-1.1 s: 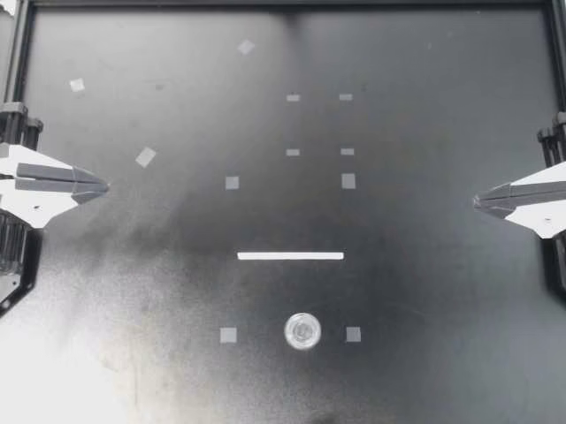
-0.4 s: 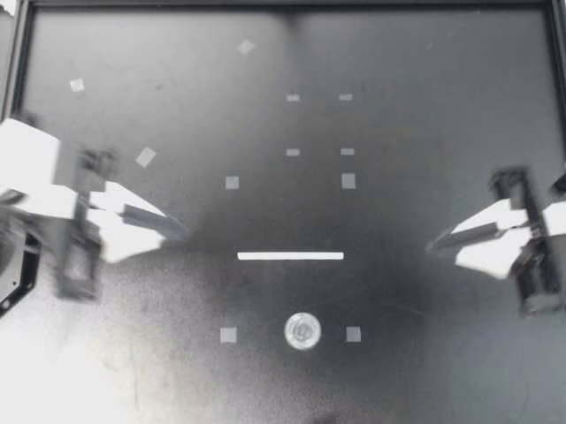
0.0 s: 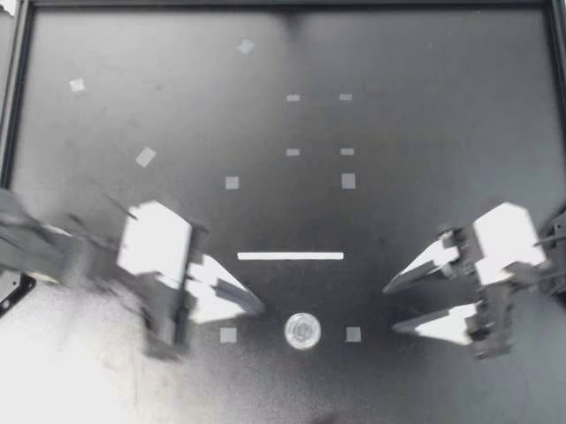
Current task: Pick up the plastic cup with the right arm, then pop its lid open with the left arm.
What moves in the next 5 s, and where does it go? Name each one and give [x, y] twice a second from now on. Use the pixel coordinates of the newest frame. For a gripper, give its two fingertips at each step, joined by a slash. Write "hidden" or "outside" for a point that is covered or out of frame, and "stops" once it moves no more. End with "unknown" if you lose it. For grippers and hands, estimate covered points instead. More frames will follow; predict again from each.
clear plastic cup: [302, 330] [302, 330] [302, 330] [302, 330] [302, 331] [299, 334] [298, 332] [316, 319] [346, 298] [323, 306] [301, 314]
clear plastic lid: [302, 331] [302, 331] [302, 331] [302, 331] [298, 332] [289, 333] [288, 332] [308, 319] [341, 298] [320, 306] [299, 314]
robot's left gripper: [253, 306]/[253, 306] [288, 321]/[288, 321] [285, 322]/[285, 322] [283, 323]/[283, 323] [281, 323]/[281, 323] [281, 324]/[281, 324] [282, 324]/[282, 324] [272, 313]/[272, 313] [262, 289]/[255, 294] [274, 296]/[265, 301] [275, 304]/[262, 312]
robot's right gripper: [402, 332]/[390, 281] [350, 349]/[343, 300] [329, 347]/[326, 300] [328, 348]/[325, 301] [319, 354]/[316, 306] [311, 357]/[311, 310] [305, 345]/[306, 315] [334, 330]/[332, 306] [351, 316]/[345, 287] [308, 330]/[302, 301] [305, 326]/[300, 298]

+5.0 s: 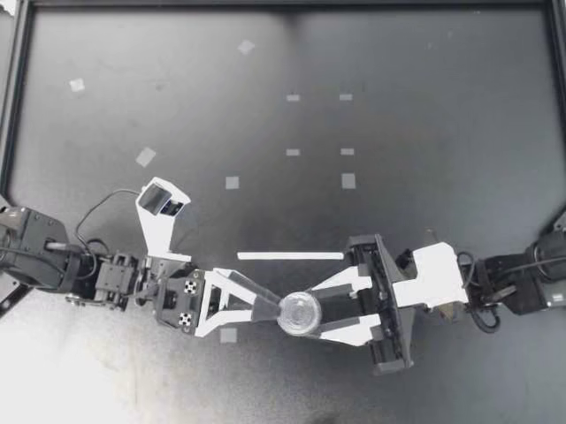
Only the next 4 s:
clear plastic cup: [301, 314] [310, 313] [314, 310] [316, 303] stops
clear plastic lid: [299, 314] [339, 309] [356, 291] [359, 285] stops
robot's left gripper: [275, 304]/[262, 312] [275, 298]/[256, 313] [266, 277]/[252, 326] [271, 267]/[260, 336] stops
robot's right gripper: [305, 326]/[300, 298] [317, 326]/[314, 302] [317, 325]/[312, 299] [319, 317]/[314, 292] stops

